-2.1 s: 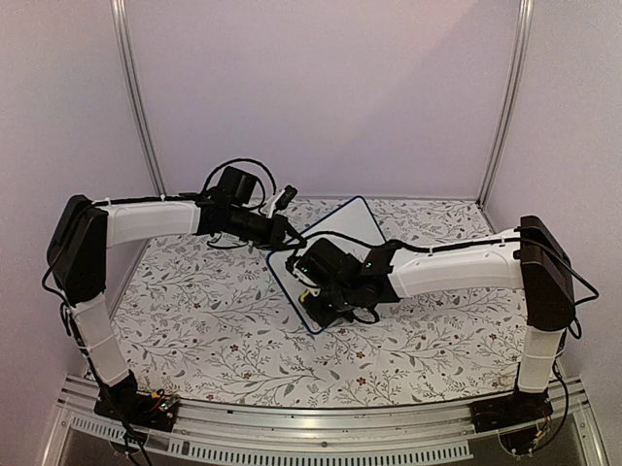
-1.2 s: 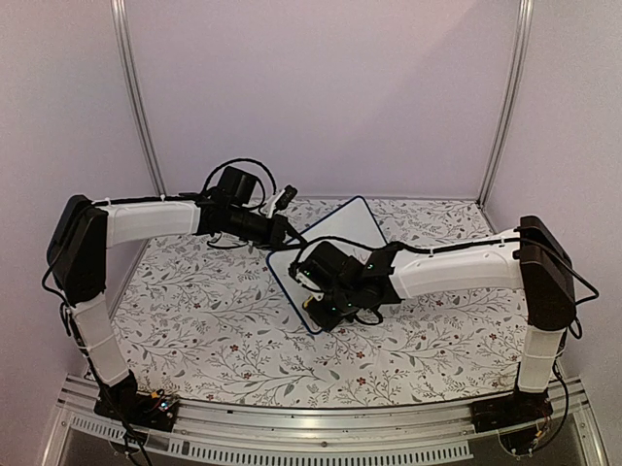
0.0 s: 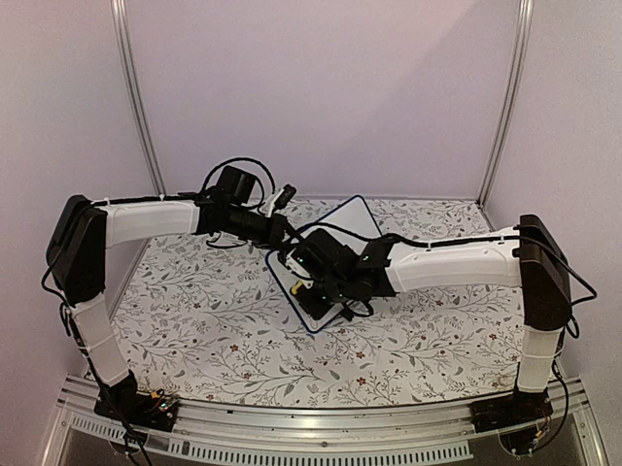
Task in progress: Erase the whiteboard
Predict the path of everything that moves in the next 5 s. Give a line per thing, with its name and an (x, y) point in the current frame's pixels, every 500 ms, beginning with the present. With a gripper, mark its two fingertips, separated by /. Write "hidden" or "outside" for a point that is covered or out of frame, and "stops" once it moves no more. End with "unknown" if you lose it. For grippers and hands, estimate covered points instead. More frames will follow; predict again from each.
yellow and black eraser: (304, 296) (321, 314) (321, 296) (313, 267) (322, 281) (326, 283) (327, 278) (338, 292) (332, 290) (323, 290) (326, 295)
robot's right gripper: (304, 298)/(311, 293) (321, 315)/(327, 309) (321, 298)/(328, 293) (313, 268)/(320, 263) (318, 277)/(325, 273) (330, 293)/(337, 289) (320, 259)/(327, 255) (336, 289)/(343, 286) (327, 293)/(333, 289) stops

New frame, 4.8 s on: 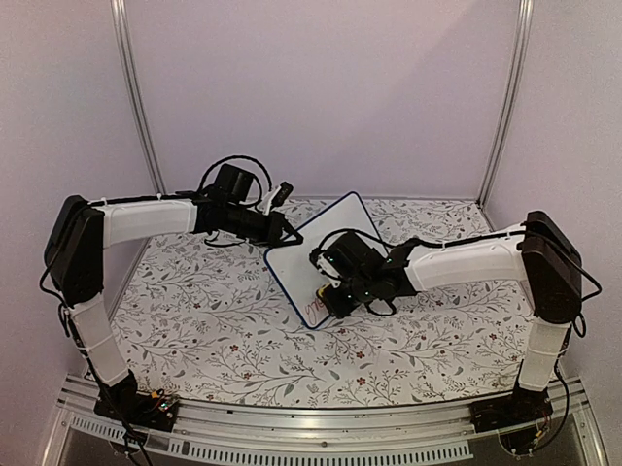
yellow and black eraser: (328, 299) (321, 288) (327, 290) (332, 281) (340, 286) (338, 283) (338, 282) (337, 273) (341, 273) (348, 281) (346, 278)
robot's right gripper: (328, 301)/(334, 296) (314, 283)/(320, 278) (332, 295)/(338, 291) (332, 274)/(339, 270) (342, 290)/(348, 287) (340, 286)/(346, 282) (332, 273)/(339, 269) (341, 282)/(348, 278) (338, 267)/(344, 263) (347, 281)/(354, 277) (338, 265)/(344, 262)

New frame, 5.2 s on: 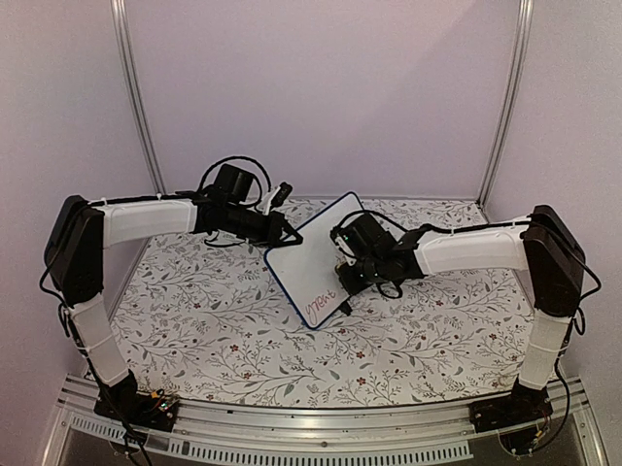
yellow and black eraser: (346, 277) (343, 266) (349, 272) (347, 267) (347, 262) (349, 266) (347, 261) (346, 261) (346, 260) (350, 267) (355, 277)
robot's right gripper: (346, 276)/(352, 273) (339, 259)/(346, 255) (349, 276)/(356, 272) (345, 264)/(352, 261) (345, 263)/(352, 259) (349, 268)/(356, 265) (346, 263)/(353, 260) (356, 279)/(362, 276) (350, 271)/(357, 267) (345, 264)/(352, 261) (355, 279)/(361, 276)

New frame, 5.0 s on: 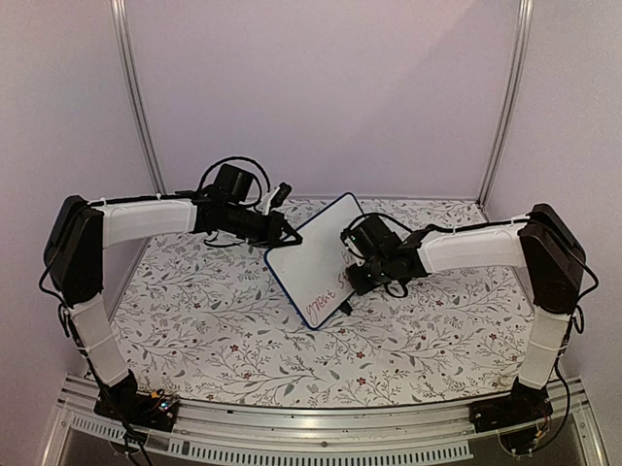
yellow and black eraser: (356, 278) (349, 264) (350, 266) (347, 261) (351, 267) (352, 266) (351, 261) (353, 255) (356, 254) (356, 254) (349, 242)
robot's right gripper: (355, 279)/(361, 275) (348, 265)/(354, 262) (354, 276)/(361, 273) (346, 262)/(353, 259) (351, 272)/(358, 269) (352, 270)/(359, 267) (349, 261)/(356, 258) (358, 275)/(364, 272) (355, 249)/(362, 246) (359, 265)/(365, 262) (344, 239)/(351, 236)

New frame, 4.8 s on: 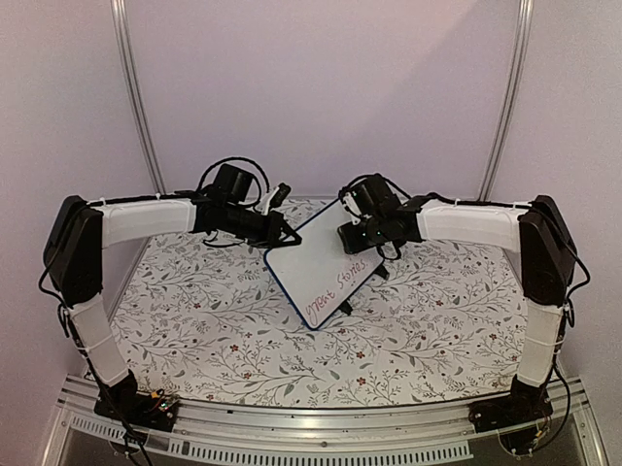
yellow and black eraser: (348, 238) (351, 240) (354, 233) (359, 245) (347, 251) (342, 251) (362, 245) (364, 245) (351, 250) (335, 255) (324, 258)
robot's right gripper: (346, 240)/(353, 238) (355, 255)/(362, 253) (351, 231)/(357, 229) (356, 251)/(362, 250) (343, 255)/(349, 254) (338, 251)/(344, 250) (364, 243)/(371, 243) (362, 246)/(368, 246) (343, 251)/(350, 250) (328, 258)/(335, 256) (320, 257)/(326, 255)

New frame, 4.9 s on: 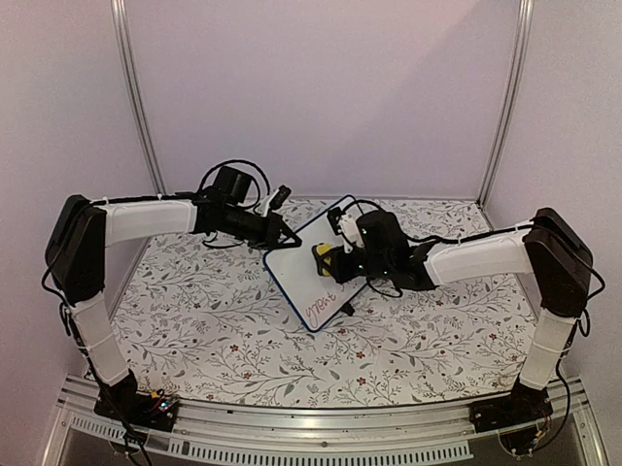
yellow and black eraser: (324, 260) (325, 243) (320, 260) (313, 282) (307, 299) (309, 308) (318, 318) (315, 307) (308, 299) (305, 301) (311, 316)
robot's right gripper: (320, 260)/(326, 258) (321, 244)/(327, 242) (312, 256)/(318, 253) (309, 288)/(314, 283) (307, 307)/(311, 301) (307, 314)/(312, 308) (321, 325)/(326, 319) (312, 301)/(317, 295) (317, 314)/(322, 308) (320, 320)/(324, 314) (306, 305)/(311, 299)

